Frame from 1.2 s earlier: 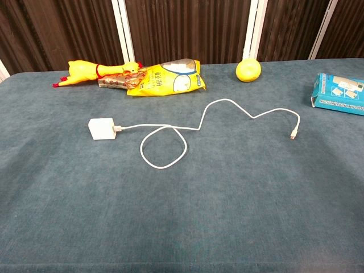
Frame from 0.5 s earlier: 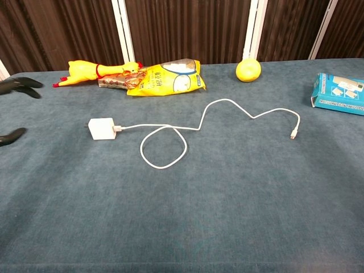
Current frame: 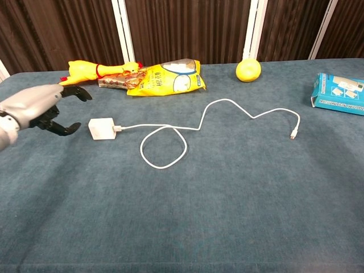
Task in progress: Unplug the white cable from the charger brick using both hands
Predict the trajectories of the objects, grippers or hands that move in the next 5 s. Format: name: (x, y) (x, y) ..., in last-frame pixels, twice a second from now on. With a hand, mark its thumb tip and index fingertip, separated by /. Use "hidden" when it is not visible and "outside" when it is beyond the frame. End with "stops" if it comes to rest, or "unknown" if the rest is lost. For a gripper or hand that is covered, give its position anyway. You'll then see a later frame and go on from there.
white charger brick: (102, 129) (102, 129) (102, 127) (105, 130) (115, 110) (112, 110) (111, 112) (117, 112) (122, 112) stops
white USB cable: (201, 129) (201, 129) (201, 129) (202, 129) (205, 124) (205, 124) (205, 125) (207, 126) (210, 126) stops
left robot hand: (80, 124)/(86, 101) (102, 135)/(104, 119) (103, 133)/(102, 118) (107, 134)/(103, 120) (117, 115)/(111, 100) (114, 115)/(108, 99) (112, 117)/(106, 101) (118, 118)/(112, 101) (124, 117)/(117, 100) (126, 116)/(120, 99) (125, 115)/(119, 97)
right robot hand: outside outside outside outside (362, 138)/(336, 59) (256, 121)/(239, 75) (188, 112)/(181, 91) (161, 111)/(158, 98) (145, 108)/(144, 99) (139, 107)/(140, 101) (138, 108)/(140, 102)

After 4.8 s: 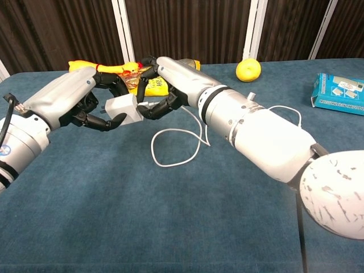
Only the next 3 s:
white charger brick: (123, 110) (123, 110) (122, 109) (115, 110) (91, 115) (81, 130) (88, 143)
white USB cable: (210, 126) (210, 126) (210, 126) (216, 126) (233, 129) (239, 128) (234, 127)
left robot hand: (125, 115)/(119, 97) (125, 115)/(118, 97) (125, 114)/(118, 97) (116, 114)/(110, 98) (92, 119)/(87, 104) (82, 134)/(78, 120) (81, 136)/(85, 116)
right robot hand: (138, 107)/(139, 102) (138, 109)/(140, 103) (138, 109)/(141, 103) (154, 106)/(156, 101) (194, 108)/(196, 103) (221, 114)/(216, 105) (237, 121)/(224, 91)

